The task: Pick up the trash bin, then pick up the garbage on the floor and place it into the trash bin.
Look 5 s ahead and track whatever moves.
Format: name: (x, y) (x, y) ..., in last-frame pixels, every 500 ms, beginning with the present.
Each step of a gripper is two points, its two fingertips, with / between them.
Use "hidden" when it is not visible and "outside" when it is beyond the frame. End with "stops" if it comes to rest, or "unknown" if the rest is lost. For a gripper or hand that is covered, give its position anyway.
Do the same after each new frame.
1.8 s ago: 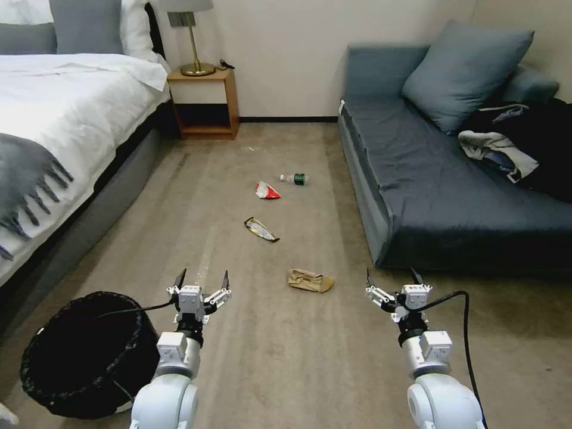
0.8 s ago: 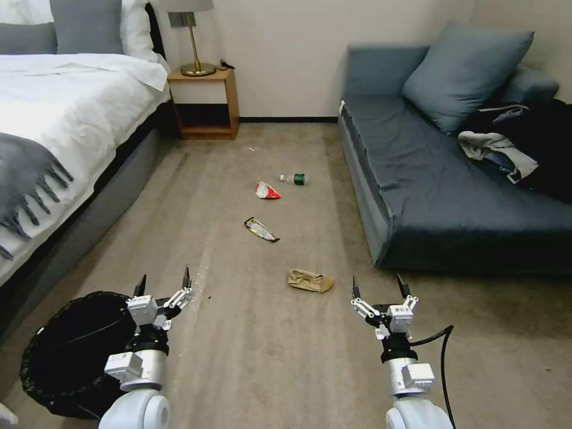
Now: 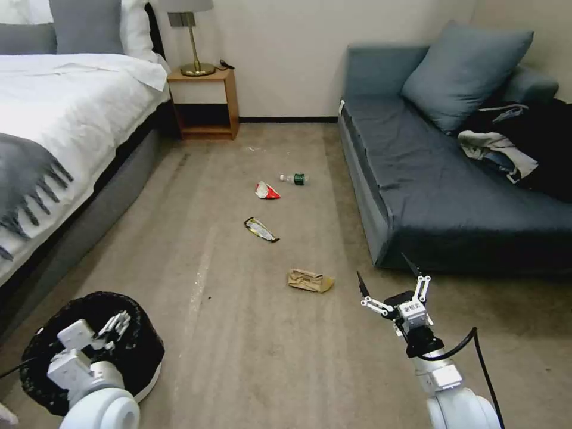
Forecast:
trash bin with black liner: (92, 355) (92, 355) (92, 355) (99, 344) (112, 323) (126, 305) (145, 304) (157, 304) stops
brown paper bag: (310, 281) (310, 281) (310, 281) (310, 281) (310, 281) (310, 281) (310, 281) (310, 281) (311, 300) (312, 324) (312, 333)
yellow and silver wrapper: (261, 230) (261, 230) (261, 230) (261, 230) (261, 230) (261, 230) (261, 230) (261, 230) (259, 242) (258, 258) (257, 264)
red and white snack bag: (266, 191) (266, 191) (266, 191) (266, 191) (266, 191) (266, 191) (266, 191) (266, 191) (265, 200) (264, 212) (263, 216)
plastic bottle with green label: (295, 179) (295, 179) (295, 179) (295, 179) (295, 179) (295, 179) (295, 179) (295, 179) (294, 187) (294, 197) (294, 201)
robot's left gripper: (68, 341)/(113, 310) (22, 408)/(71, 361) (34, 422)/(75, 374) (52, 404)/(73, 379) (65, 386)/(67, 383) (77, 298)/(79, 297) (110, 281)/(112, 281) (112, 295)/(114, 295) stops
robot's right gripper: (402, 257)/(359, 275) (403, 259)/(360, 277) (403, 261)/(360, 279) (401, 263)/(359, 280) (399, 263)/(356, 280) (393, 260)/(353, 270) (395, 264)/(355, 271) (386, 267)/(346, 277) (388, 267)/(348, 277) (378, 270)/(341, 281) (349, 295)/(319, 315)

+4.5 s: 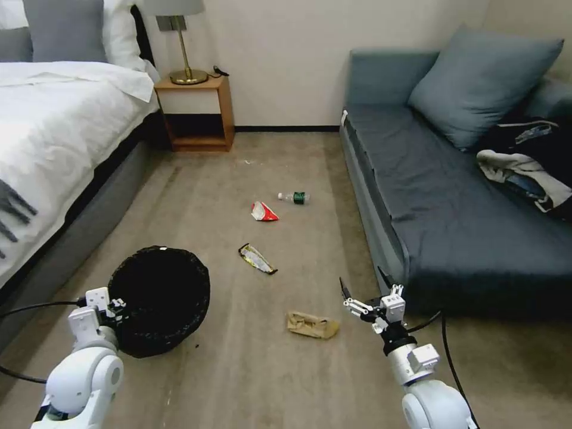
brown paper bag: (312, 325) (312, 333) (313, 341) (313, 344) (313, 333) (265, 300) (198, 279) (183, 287) (179, 310) (165, 323) (162, 321)
yellow and silver wrapper: (257, 259) (257, 264) (256, 269) stops
robot's right gripper: (378, 270)/(340, 281) (348, 297)/(318, 317) (334, 322)/(312, 344) (335, 335)/(320, 349) (328, 342)/(325, 345) (278, 296)/(278, 296) (208, 291)/(208, 292) (197, 301)/(197, 301) (200, 283)/(188, 295) (286, 259)/(258, 283) (335, 284)/(303, 306)

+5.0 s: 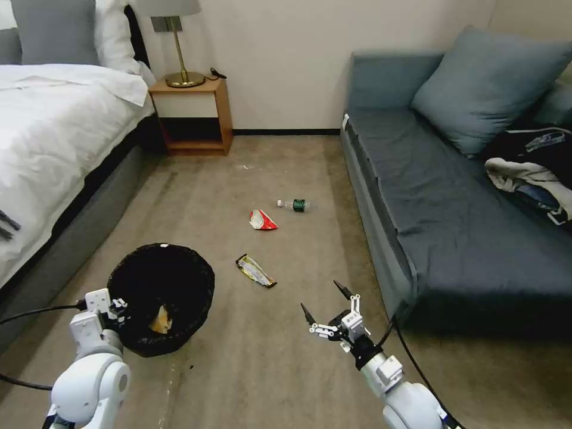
yellow and silver wrapper: (256, 271) (254, 281) (253, 291) (250, 308) (248, 339) (248, 343) (248, 347) (248, 348) (248, 348) (248, 344) (251, 324)
red and white snack bag: (263, 221) (261, 228) (260, 235) (258, 246) (257, 265) (257, 268) stops
plastic bottle with green label: (295, 206) (294, 211) (294, 217) (293, 227) (295, 244) (295, 247) stops
robot's right gripper: (335, 284)/(303, 306) (330, 286)/(298, 309) (333, 283)/(301, 303) (332, 282)/(300, 302) (328, 285)/(297, 307) (298, 291)/(274, 320) (278, 329)/(263, 364) (279, 338)/(266, 372) (273, 346)/(263, 381) (266, 349)/(258, 372) (267, 355)/(265, 361)

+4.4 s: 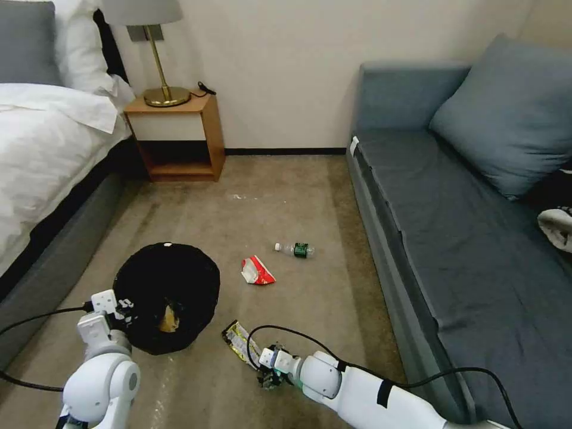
yellow and silver wrapper: (248, 348) (250, 328) (253, 309) (247, 288) (203, 263) (163, 260) (162, 267) (186, 286) (187, 291) stops
robot's right gripper: (268, 349)/(258, 376) (267, 354)/(264, 363) (265, 342)/(265, 342) (282, 281)/(281, 281) (239, 264)/(239, 264) (187, 281)/(186, 281) (189, 278)/(181, 287) (202, 268)/(179, 294) (290, 236)/(260, 260) (365, 263)/(328, 277) (371, 271)/(334, 282)

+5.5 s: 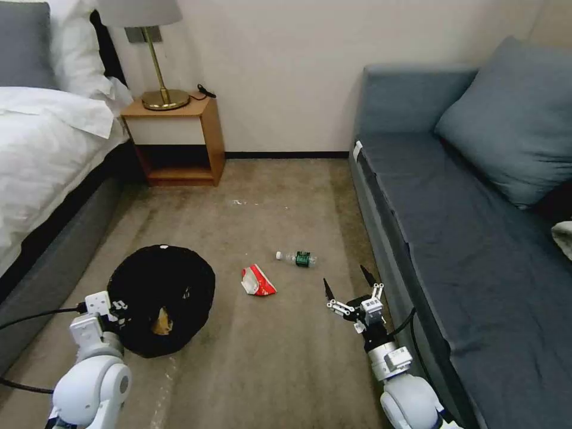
red and white snack bag: (257, 282) (256, 290) (255, 304) (254, 316) (253, 329) (254, 332) (254, 332) (254, 332) (253, 332) (253, 313) (253, 281)
plastic bottle with green label: (298, 258) (298, 266) (298, 277) (299, 288) (299, 300) stops
robot's right gripper: (361, 268)/(325, 281) (360, 268)/(324, 281) (360, 268)/(323, 281) (358, 268)/(322, 281) (353, 266)/(318, 280) (322, 269)/(294, 293) (275, 313)/(249, 335) (267, 320)/(242, 342) (260, 328)/(243, 343) (257, 334)/(254, 337) (266, 310)/(266, 310)

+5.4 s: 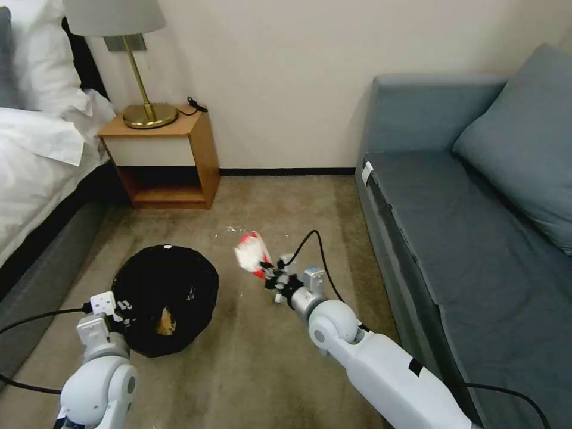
red and white snack bag: (253, 255) (191, 262) (154, 272) (152, 288) (150, 303) stops
plastic bottle with green label: (300, 303) (300, 303) (300, 303) hidden hidden (300, 303) (300, 305) (300, 318) (301, 332) (301, 341) (301, 347)
robot's right gripper: (261, 262)/(260, 262) (186, 263)/(186, 264) (174, 280)/(174, 280) (182, 274)/(171, 282) (250, 242)/(222, 261) (336, 246)/(301, 261) (342, 271)/(307, 285) (337, 266)/(302, 280) (330, 263)/(296, 279) (312, 277)/(287, 300) (305, 320)/(290, 349)

